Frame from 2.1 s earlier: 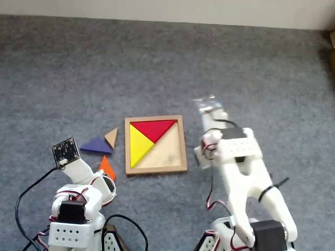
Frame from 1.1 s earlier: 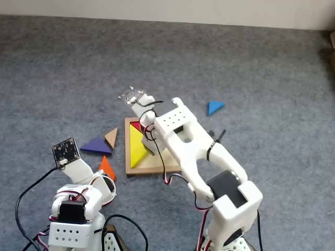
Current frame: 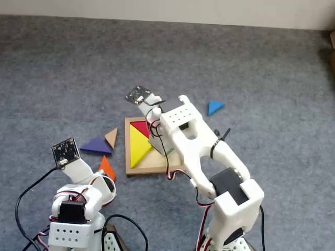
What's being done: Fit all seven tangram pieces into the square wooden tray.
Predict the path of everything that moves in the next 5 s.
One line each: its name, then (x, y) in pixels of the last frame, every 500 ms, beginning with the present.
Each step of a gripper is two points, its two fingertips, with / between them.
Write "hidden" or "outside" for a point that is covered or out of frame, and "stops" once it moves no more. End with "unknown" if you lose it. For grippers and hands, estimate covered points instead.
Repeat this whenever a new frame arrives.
right gripper: (159, 150)/(172, 139) (159, 150)/(173, 138) (157, 145)/(174, 132) (189, 122)/(209, 115) (212, 99)/(234, 99) (209, 98)/(231, 99) (209, 101)/(231, 103) (209, 104)/(230, 107) (209, 106)/(229, 109) stops

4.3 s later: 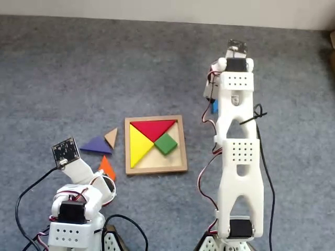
small blue triangle: (218, 106) (217, 107) (218, 107) (220, 107) (223, 106) (222, 105) (221, 113) (222, 119) (222, 119) (222, 118) (221, 116)
right gripper: (210, 102)/(229, 107) (209, 104)/(228, 108) (210, 104)/(228, 108) (211, 104)/(229, 108) (215, 102)/(231, 107) (218, 95)/(235, 97) (216, 107)/(234, 110) (219, 113)/(237, 114) (221, 106)/(237, 116) (218, 111)/(232, 121) (215, 112)/(227, 121)

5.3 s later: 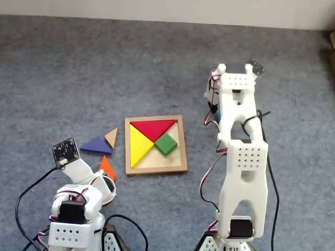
small blue triangle: (220, 115) (223, 114) (224, 108) (202, 122) (178, 141) (174, 140) (176, 132) (177, 131) (178, 131) (180, 131) (177, 131)
right gripper: (214, 111)/(225, 120) (215, 109)/(227, 118) (215, 104)/(229, 110) (191, 120)/(206, 121) (167, 142)/(182, 139) (164, 142)/(179, 138) (166, 134)/(181, 130) (168, 131)/(182, 129) (170, 131)/(183, 129) (178, 124)/(191, 122) (176, 128)/(188, 125)

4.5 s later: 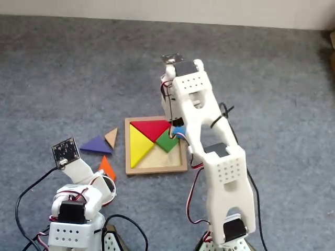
left gripper: (101, 177)/(105, 175) (101, 177)/(105, 175) (101, 177)/(105, 175) (101, 177)/(105, 175) (101, 177)/(105, 175) (101, 177)/(105, 175) (101, 177)/(105, 175) (101, 177)/(105, 175) (103, 177)/(106, 175) (106, 177)/(109, 176) (107, 169)/(112, 168)
right gripper: (178, 124)/(191, 122) (176, 128)/(188, 125) (174, 131)/(184, 129) (172, 136)/(182, 133) (174, 142)/(183, 139) (190, 150)/(199, 148) (206, 159)/(215, 157) (221, 168)/(230, 167) (224, 176)/(231, 176) (226, 181)/(232, 182) (226, 179)/(231, 180)

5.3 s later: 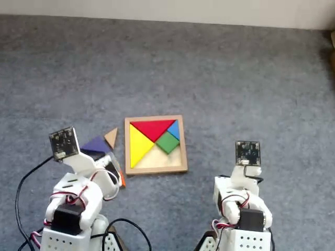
small tan triangle: (111, 137) (111, 137) (111, 137) hidden (110, 140) (109, 143) (105, 143) (105, 145) (106, 147) (112, 143) hidden
purple triangle: (97, 146) (97, 146) (97, 146) hidden (97, 148) (97, 149) (93, 152) (91, 153) stops
left gripper: (104, 155)/(110, 153) (94, 142)/(106, 141) (90, 144)/(113, 151) (96, 143)/(126, 153) (100, 138)/(123, 147) (101, 137)/(117, 146) (100, 138)/(115, 147) (101, 142)/(114, 149) (102, 146)/(114, 152) (107, 141)/(117, 147) (126, 142)/(133, 150)

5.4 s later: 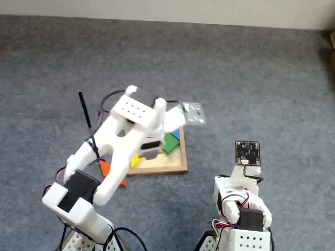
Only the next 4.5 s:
small tan triangle: hidden (154, 162) (157, 153) (157, 153) (157, 153) (157, 153) (157, 152) (157, 149) stops
left gripper: (147, 148)/(151, 158) (155, 159)/(158, 171) (156, 149)/(159, 160) (153, 141)/(157, 153) (144, 137)/(148, 149) (125, 156)/(126, 167) (143, 154)/(147, 162) (145, 152)/(149, 159) (144, 152)/(148, 158) (141, 152)/(145, 158)

